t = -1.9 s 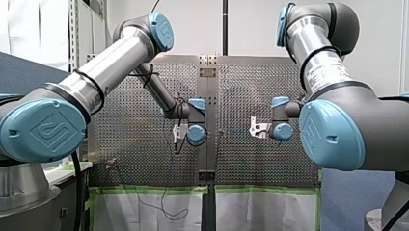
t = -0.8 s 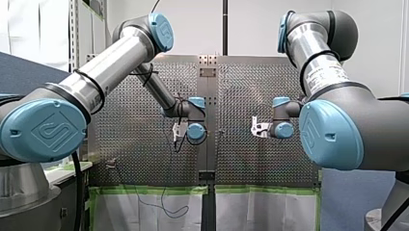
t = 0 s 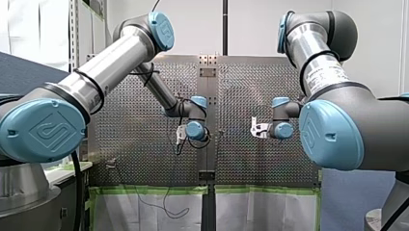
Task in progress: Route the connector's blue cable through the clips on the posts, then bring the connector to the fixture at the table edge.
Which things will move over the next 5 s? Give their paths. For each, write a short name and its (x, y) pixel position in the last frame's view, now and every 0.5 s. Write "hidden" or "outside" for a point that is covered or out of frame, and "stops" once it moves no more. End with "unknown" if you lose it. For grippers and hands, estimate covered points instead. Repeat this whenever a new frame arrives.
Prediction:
robot's left gripper: (205, 136) (210, 137) (213, 131) (214, 133) (219, 133) (219, 133) (219, 132) (221, 124) (215, 113) (209, 109) (206, 99)

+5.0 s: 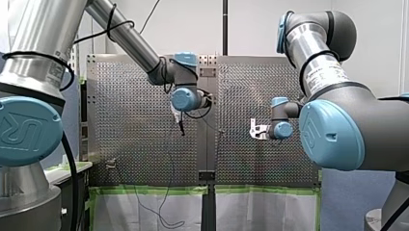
thin blue cable: (172, 161) (172, 160) (172, 160) (172, 160) (172, 160) (172, 159) (173, 155) (172, 148) (169, 142) (168, 139) (169, 139)
robot's left gripper: (207, 99) (196, 90) (189, 101) (180, 116) (174, 125) (177, 119) stops
robot's right gripper: (262, 134) (262, 134) (261, 134) (261, 134) (261, 135) (265, 124) (271, 110) (280, 96) (292, 83) (301, 94) (303, 97)

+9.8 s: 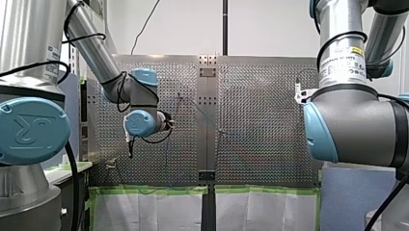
robot's right gripper: (301, 97) (302, 97) (304, 97) (303, 97) (303, 97) (304, 97) (306, 97) (308, 97) (312, 97) (318, 98) (324, 99)

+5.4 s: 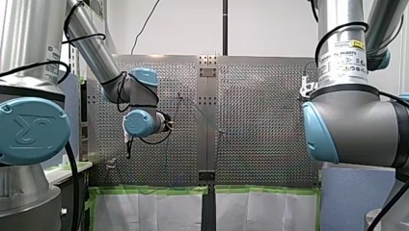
robot's left gripper: (167, 123) (167, 123) (169, 120) (169, 118) (167, 119) (165, 120) (164, 121) (161, 121) (156, 121) stops
robot's right gripper: (324, 90) (312, 88) (301, 81) (285, 95) (268, 107) (253, 115) (235, 124) (219, 125) (207, 125) stops

